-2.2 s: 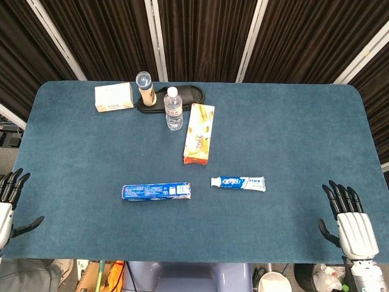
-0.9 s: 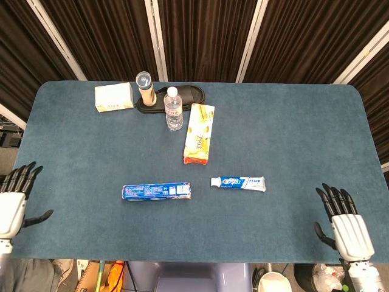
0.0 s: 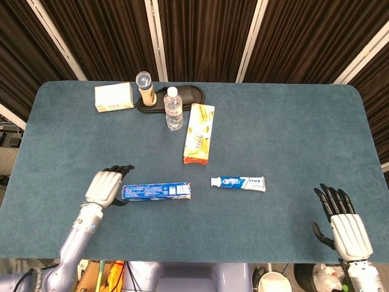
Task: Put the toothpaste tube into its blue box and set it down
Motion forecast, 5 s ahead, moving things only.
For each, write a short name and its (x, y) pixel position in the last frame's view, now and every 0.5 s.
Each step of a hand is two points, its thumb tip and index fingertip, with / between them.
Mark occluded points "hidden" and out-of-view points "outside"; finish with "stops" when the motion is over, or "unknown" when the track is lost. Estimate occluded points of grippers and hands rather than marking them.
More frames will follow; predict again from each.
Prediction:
blue toothpaste box: (156, 192) (158, 192) (160, 192) (147, 184) (118, 173) (101, 168) (96, 167) (95, 165) (95, 165) (95, 165) (105, 163)
blue and white toothpaste tube: (238, 183) (238, 183) (238, 183) (238, 183) (238, 183) (238, 183) (238, 183) (238, 183) (238, 183) (238, 183) (247, 174)
left robot hand: (127, 203)/(134, 167) (142, 203)/(148, 174) (154, 203)/(159, 180) (141, 196)/(145, 175) (112, 186)/(115, 165) (96, 180)/(97, 160) (93, 179)/(93, 158) (92, 177)/(92, 156) (92, 176)/(92, 156) (92, 176)/(92, 156) (101, 175)/(101, 154)
right robot hand: (314, 223)/(314, 188) (314, 223)/(315, 188) (314, 223)/(315, 188) (316, 222)/(318, 187) (302, 214)/(302, 180) (275, 205)/(269, 173) (248, 199)/(239, 170) (251, 197)/(243, 169) (250, 194)/(244, 174) (250, 196)/(246, 178) (258, 188)/(255, 169)

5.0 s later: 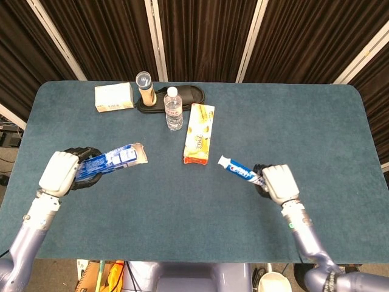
blue toothpaste box: (105, 163) (129, 160) (149, 157) (162, 153) (181, 155) (196, 154) (202, 155) (206, 157) (209, 158) (213, 156) (220, 154)
blue and white toothpaste tube: (247, 174) (270, 151) (280, 143) (280, 144) (278, 141) (277, 140) (273, 142) (272, 145) (272, 147) (275, 146) (279, 144)
left robot hand: (101, 175)/(101, 154) (125, 170)/(128, 150) (145, 167)/(147, 148) (161, 163)/(161, 144) (179, 165)/(179, 146) (191, 165)/(193, 145) (198, 165)/(200, 145) (202, 167)/(204, 147) (206, 168)/(208, 148) (209, 166)/(212, 146) (215, 165)/(217, 144)
right robot hand: (258, 188)/(255, 169) (285, 161)/(278, 143) (299, 151)/(288, 134) (297, 150)/(286, 137) (295, 148)/(285, 134) (295, 147)/(284, 132) (292, 148)/(281, 134) (290, 150)/(279, 137) (290, 153)/(279, 139) (294, 152)/(283, 137) (298, 153)/(286, 134)

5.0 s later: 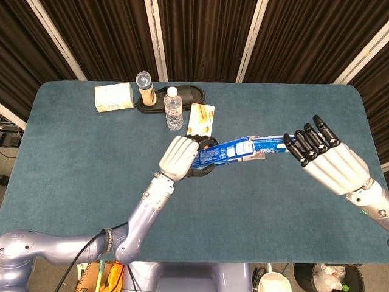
blue toothpaste box: (220, 154) (226, 155) (231, 153) (237, 153) (242, 152) (247, 151) (251, 149) (257, 148) (262, 145) (260, 144) (256, 146)
blue and white toothpaste tube: (279, 144) (279, 146) (280, 146) (284, 147) (289, 147) (290, 147) (290, 149) (290, 149) (289, 146) (285, 143) (282, 144)
left robot hand: (215, 165)/(217, 144) (220, 166)/(223, 144) (224, 164)/(228, 143) (229, 164)/(233, 143) (233, 164)/(237, 143) (237, 162)/(241, 141) (241, 161)/(245, 139) (247, 160)/(251, 138) (251, 158)/(255, 135) (248, 156)/(251, 133) (243, 158)/(245, 136)
right robot hand: (298, 153)/(286, 134) (299, 154)/(282, 136) (305, 152)/(281, 131) (308, 153)/(284, 132) (314, 149)/(291, 127) (317, 150)/(295, 128) (317, 154)/(298, 131) (318, 155)/(302, 130) (321, 153)/(312, 131) (325, 150)/(318, 128) (324, 149)/(319, 127)

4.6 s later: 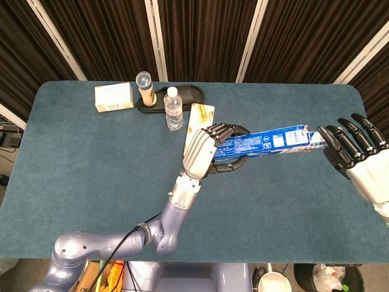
blue toothpaste box: (260, 144) (255, 146) (220, 147) (186, 147) (166, 143) (167, 145) (163, 159) (157, 171) (159, 183) (159, 192) (156, 190)
blue and white toothpaste tube: (284, 143) (281, 144) (252, 141) (217, 141) (186, 140) (173, 141) (170, 152) hidden hidden hidden hidden
left robot hand: (247, 156)/(250, 133) (243, 159)/(244, 136) (210, 162)/(207, 138) (178, 164)/(171, 137) (159, 161)/(150, 137) (160, 163)/(152, 147) (157, 174)/(151, 159) (152, 183)/(149, 170) (155, 192)/(153, 179) (154, 201)/(155, 185) (142, 198)/(142, 170)
right robot hand: (325, 150)/(319, 128) (324, 148)/(318, 127) (332, 141)/(328, 116) (333, 138)/(330, 111) (330, 140)/(326, 113) (332, 139)/(329, 112) (332, 137)/(330, 109) (329, 134)/(326, 105) (326, 143)/(324, 114) (321, 152)/(320, 124) (322, 155)/(323, 125)

